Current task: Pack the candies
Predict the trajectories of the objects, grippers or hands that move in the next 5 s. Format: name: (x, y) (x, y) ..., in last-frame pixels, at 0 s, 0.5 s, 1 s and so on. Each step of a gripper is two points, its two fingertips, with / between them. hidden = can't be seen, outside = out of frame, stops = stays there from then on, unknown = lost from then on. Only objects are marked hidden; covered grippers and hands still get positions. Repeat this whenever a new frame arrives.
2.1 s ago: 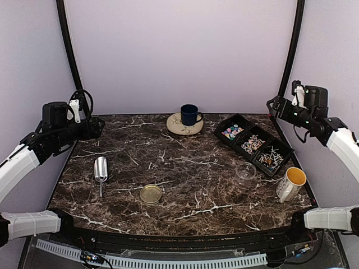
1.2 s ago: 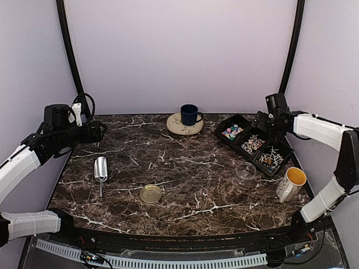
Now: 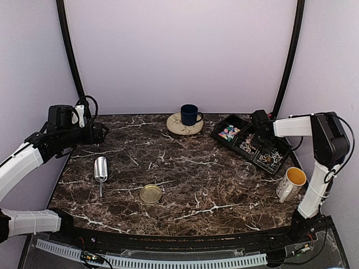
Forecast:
black three-compartment candy tray: (251, 143) (245, 145) (238, 145) (232, 146) (222, 148) (205, 149) (184, 151) (170, 153) stops
robot's left gripper: (87, 131)/(107, 130) (87, 131)/(107, 130) (87, 131)/(107, 130) (87, 131)/(107, 130) (87, 131)/(107, 130) (87, 131)/(107, 130) (87, 131)/(107, 130) (90, 134)/(110, 133) (99, 133)/(118, 134) (115, 126)/(133, 131) (147, 112)/(160, 123)
robot's right gripper: (259, 145)/(264, 148) (258, 145)/(262, 147) (249, 145)/(253, 146) (243, 146)/(247, 147) (233, 147)/(237, 147) (215, 147)/(219, 146) (192, 148)/(199, 148) (172, 147)/(185, 146) (193, 125)/(214, 122) (213, 143)/(233, 138) (216, 148)/(235, 142)

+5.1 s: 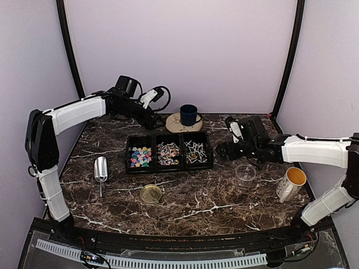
black three-compartment candy tray: (169, 152) (169, 152) (171, 152) (170, 153) (163, 156) (149, 157) (141, 154) stops
clear plastic jar: (245, 175) (245, 175) (245, 175) (245, 175) (245, 175) (245, 175) (245, 175) (245, 175) (240, 176) (219, 177) (212, 176)
robot's left gripper: (152, 114)/(164, 125) (158, 132)/(165, 141) (160, 133)/(165, 138) (160, 134)/(163, 138) (150, 139)/(153, 143) (132, 142)/(137, 147) (122, 137)/(131, 144) (127, 122)/(142, 129) (104, 127)/(125, 130) (96, 133)/(118, 134) (94, 135)/(116, 134)
robot's right gripper: (217, 149)/(236, 142) (222, 144)/(242, 140) (221, 146)/(241, 141) (221, 145)/(241, 142) (221, 146)/(241, 142) (222, 146)/(242, 143) (229, 149)/(250, 148) (238, 158)/(258, 162) (230, 167)/(248, 172) (205, 164)/(223, 169) (205, 151)/(225, 153)

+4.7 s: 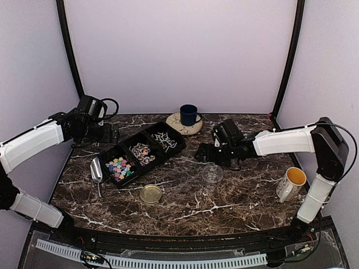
metal scoop: (97, 172) (97, 172) (97, 172) (97, 172) (97, 172) (97, 172) (97, 172) (99, 171) (99, 170) (98, 165) (97, 156)
clear plastic jar: (212, 176) (212, 176) (212, 177) (207, 172) (203, 167) stops
robot's left gripper: (96, 135)/(118, 135) (94, 135)/(116, 135) (83, 144)/(105, 140) (74, 159)/(93, 151) (74, 172)/(88, 165) (81, 178)/(91, 170) (85, 175)/(94, 168) (90, 171)/(95, 167) (91, 170)/(93, 169) (85, 170)/(86, 169) (83, 157)/(83, 156)
robot's right gripper: (195, 157)/(214, 161) (214, 155)/(235, 153) (214, 172)/(234, 167) (202, 166)/(222, 162) (198, 160)/(218, 155) (202, 148)/(222, 144) (203, 152)/(223, 147) (204, 151)/(224, 146) (204, 150)/(224, 145) (201, 152)/(221, 147) (189, 162)/(207, 150)

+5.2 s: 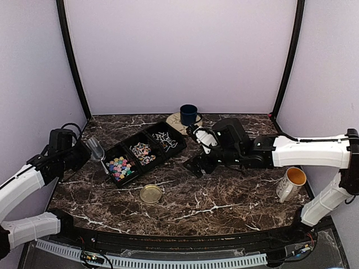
metal scoop: (96, 151) (126, 144) (152, 139) (153, 139) (154, 138) (154, 139) (155, 141) (157, 143) (164, 146) (168, 149) (169, 155)
robot's left gripper: (89, 152)/(90, 151) (115, 144)/(116, 143) (141, 138)/(142, 137) (143, 138)/(144, 137) (144, 138)/(145, 137) (146, 138)/(147, 137) (148, 139)/(149, 138) (144, 146)/(152, 140) (128, 135)/(149, 126) (141, 130)/(160, 131) (148, 143)/(161, 144)
robot's right gripper: (184, 165)/(200, 149) (173, 169)/(189, 148) (164, 165)/(183, 148) (159, 161)/(176, 147) (159, 161)/(171, 152) (160, 160)/(169, 153) (165, 155)/(166, 154) (167, 158)/(168, 157) (183, 151)/(184, 150) (186, 160)/(187, 159) (190, 165)/(191, 163)

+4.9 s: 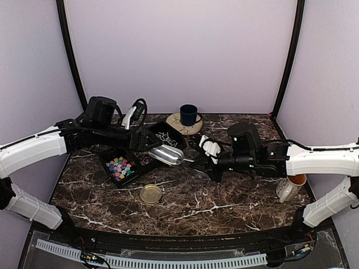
robot's left gripper: (146, 142)/(161, 142) (155, 152)/(164, 152) (160, 154)/(164, 154) (163, 155)/(164, 155) (164, 157)/(165, 157) (164, 159)/(165, 159) (164, 160)/(165, 159) (163, 161)/(164, 160) (161, 158)/(162, 158) (161, 157)/(162, 157) (159, 154)/(160, 154)
robot's right gripper: (190, 165)/(191, 163) (190, 165)/(191, 163) (189, 167)/(190, 165) (191, 170)/(193, 164) (193, 171)/(195, 163) (188, 172)/(190, 163) (185, 170)/(186, 163) (185, 171)/(186, 164) (184, 170)/(186, 163) (184, 170)/(186, 161) (190, 175)/(194, 160)

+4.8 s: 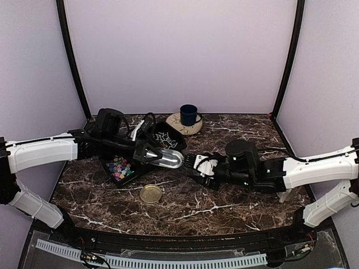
metal scoop: (168, 159) (168, 159) (168, 159) (169, 159) (169, 161) (169, 162) (172, 158) (174, 153) (187, 141) (192, 139) (196, 137)
robot's left gripper: (160, 156)/(161, 156) (160, 155)/(161, 155) (161, 156)/(162, 156) (162, 157)/(163, 157) (162, 158)/(163, 158) (162, 160)/(163, 160) (162, 159)/(164, 160) (137, 133)/(151, 135) (114, 130)/(132, 134) (104, 136)/(120, 142) (108, 149)/(119, 153)
robot's right gripper: (187, 175)/(191, 161) (188, 175)/(191, 162) (186, 170)/(188, 161) (184, 169)/(187, 161) (185, 169)/(186, 165) (185, 169)/(185, 167) (185, 170)/(185, 168) (189, 162)/(190, 160) (201, 151)/(202, 150) (206, 151)/(207, 150) (209, 148)/(211, 146)

